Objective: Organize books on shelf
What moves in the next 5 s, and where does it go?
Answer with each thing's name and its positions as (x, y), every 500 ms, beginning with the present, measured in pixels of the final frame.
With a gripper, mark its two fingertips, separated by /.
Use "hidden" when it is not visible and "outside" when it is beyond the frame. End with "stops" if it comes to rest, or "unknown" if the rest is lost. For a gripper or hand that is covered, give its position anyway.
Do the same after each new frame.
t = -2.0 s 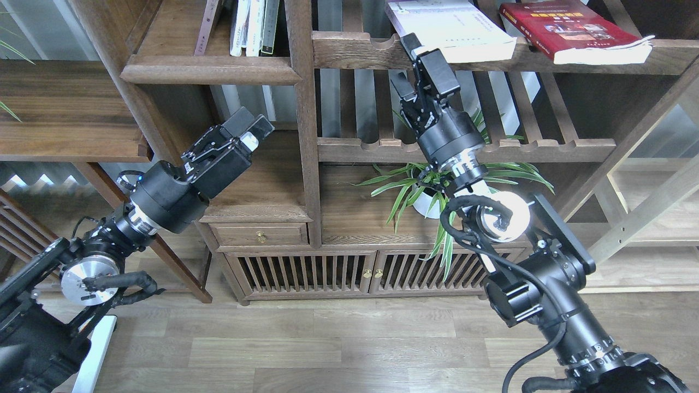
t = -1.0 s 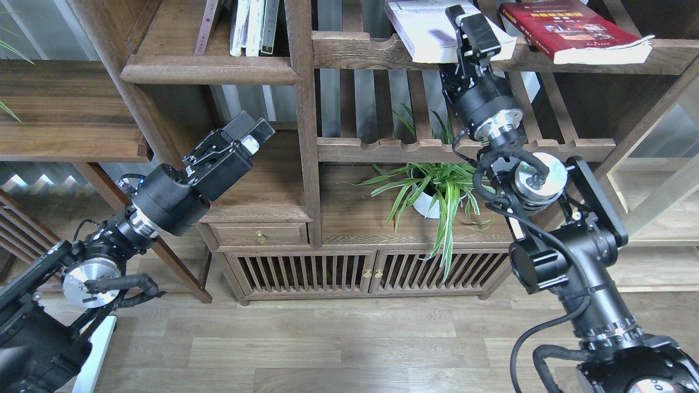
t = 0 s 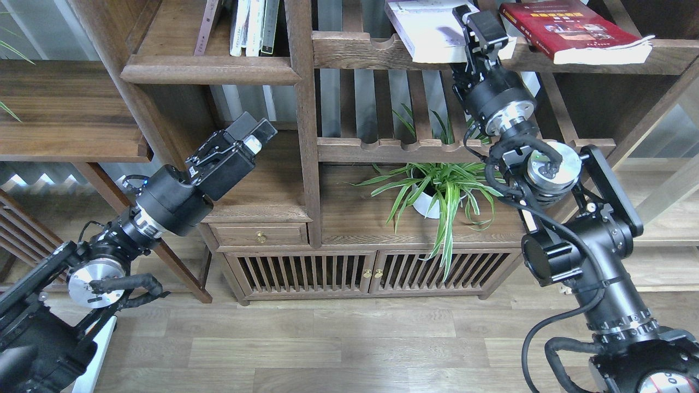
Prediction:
white book: (448, 26) (446, 24) (444, 22) (442, 19) (442, 20) (430, 29) (383, 46) (353, 57) (324, 78) (299, 95) (283, 109)
robot's left gripper: (248, 95)/(290, 147) (249, 96)/(291, 147) (248, 94)/(290, 146) (248, 94)/(290, 146) (246, 97)/(288, 148) (244, 97)/(291, 146) (245, 98)/(293, 146) (252, 95)/(300, 143) (257, 92)/(306, 140) stops
robot's right gripper: (473, 34)/(429, 48) (468, 31)/(434, 41) (462, 29)/(442, 35) (463, 31)/(452, 34) (463, 33)/(451, 36) (453, 47)/(441, 50) (415, 56)/(402, 60) (381, 74)/(369, 79) (359, 87)/(348, 93) (335, 107)/(324, 114) (317, 123)/(306, 132)

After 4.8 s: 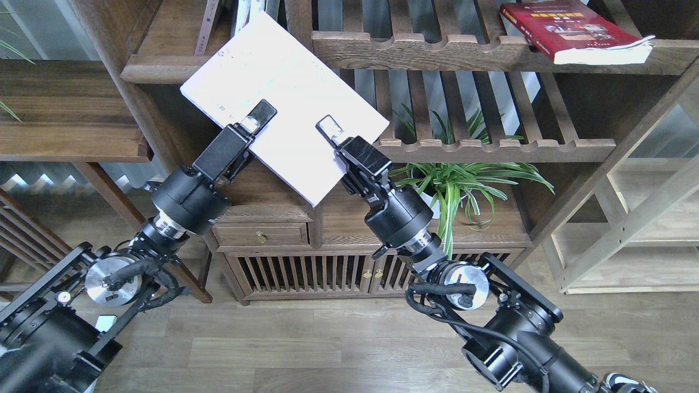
white book: (285, 108) (280, 111) (278, 110) (278, 107) (278, 105) (264, 97) (246, 87) (219, 67) (175, 25) (139, 4) (114, 0)
robot's left gripper: (257, 91)/(307, 139) (267, 92)/(308, 131) (275, 93)/(298, 114) (283, 101)/(286, 104) (285, 103)/(287, 105) (282, 99)/(284, 101) (267, 90)/(269, 91) (238, 75)/(238, 76) (181, 19)/(182, 20) outside outside
robot's right gripper: (322, 118)/(312, 126) (314, 123)/(303, 132) (313, 123)/(303, 131) (312, 118)/(302, 126) (314, 115)/(304, 123) (325, 115)/(305, 131) (358, 94)/(319, 120) (394, 78)/(352, 100) (393, 59)/(350, 82) (396, 65)/(355, 86) (397, 64)/(355, 86)

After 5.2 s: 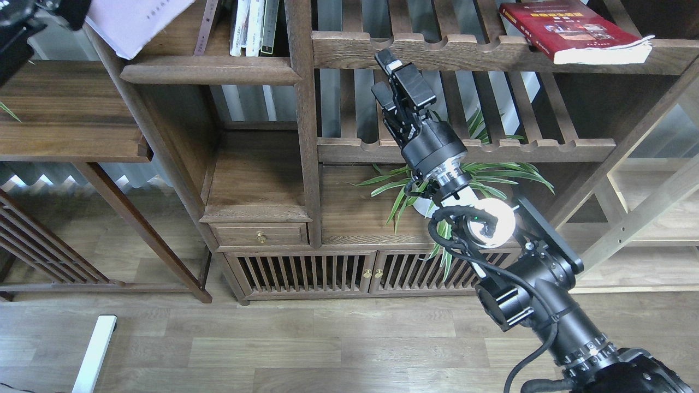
white book: (108, 0) (97, 0) (117, 0) (132, 0) (148, 0) (161, 0) (170, 0) (174, 0) (180, 0) stops
robot's right gripper: (398, 64)/(354, 86) (401, 63)/(356, 85) (414, 55)/(369, 75) (423, 55)/(377, 74) (424, 56)/(378, 74) (426, 51)/(380, 69) (429, 50)/(382, 67) (431, 48)/(384, 65) (437, 45)/(389, 61) (443, 46)/(395, 60) (442, 50)/(395, 63)

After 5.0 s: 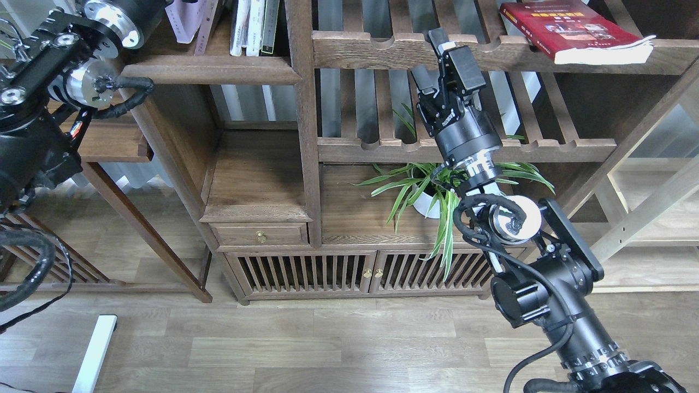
robot's right gripper: (442, 50)/(395, 63) (442, 48)/(395, 62) (442, 48)/(395, 61) (442, 48)/(395, 62) (442, 51)/(395, 64) (442, 50)/(395, 64) (444, 54)/(397, 67) (449, 59)/(401, 71) (450, 68)/(402, 81) (476, 88)/(428, 100) (506, 85)/(457, 94)

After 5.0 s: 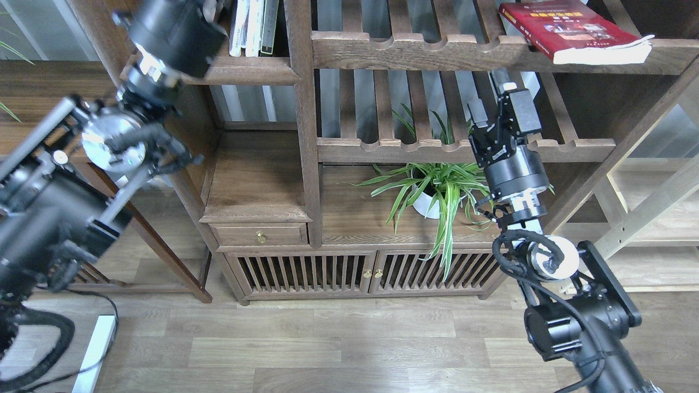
red book: (575, 31) (575, 31) (575, 31) (575, 31) (575, 31) (575, 31) (575, 31) (574, 30) (576, 22) (581, 9) (579, 3)
robot's left gripper: outside (331, 4)/(384, 66) (335, 74)/(374, 128) (351, 111)/(384, 164) (349, 117)/(382, 169) (347, 119)/(380, 170) (350, 119)/(384, 171) (349, 117)/(383, 169) (347, 116)/(382, 168) (346, 115)/(381, 166) (325, 105)/(366, 152)
robot's right gripper: (508, 85)/(458, 94) (578, 82)/(525, 87) (594, 73)/(539, 79) (599, 54)/(544, 61) (604, 52)/(551, 58) (600, 45)/(549, 50) (598, 45)/(562, 48) (595, 47)/(566, 49) (595, 36)/(579, 38) (594, 24)/(590, 24) (587, 20)/(584, 20)

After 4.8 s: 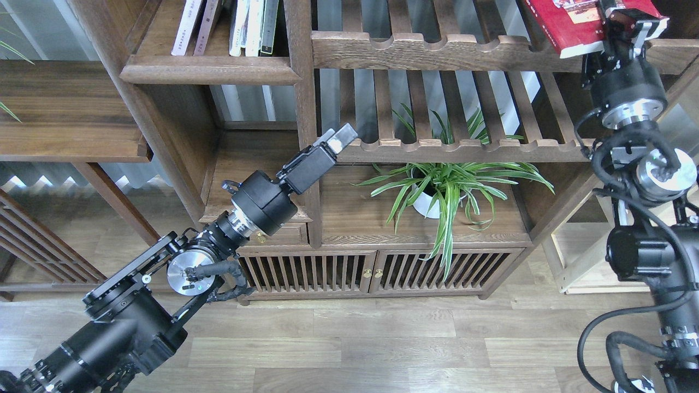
red book: (585, 0) (568, 9) (514, 17) (473, 28) (427, 43) (377, 59) (348, 73) (345, 78) (339, 80) stops
robot's left gripper: (332, 108)/(369, 157) (326, 104)/(370, 148) (323, 96)/(366, 142) (330, 91)/(373, 138) (332, 87)/(375, 135) (331, 81)/(374, 129) (326, 72)/(371, 120) (318, 62)/(364, 109) (319, 55)/(362, 100) (327, 60)/(359, 92) (334, 63)/(355, 85)
robot's right gripper: (593, 16)/(590, 16) (574, 19)/(571, 19) (525, 25)/(522, 26) (489, 41)/(487, 41) (449, 54)/(447, 55) (383, 72)/(381, 73) (374, 86)/(372, 87) (373, 89)/(371, 90) (368, 92)/(365, 94) stops

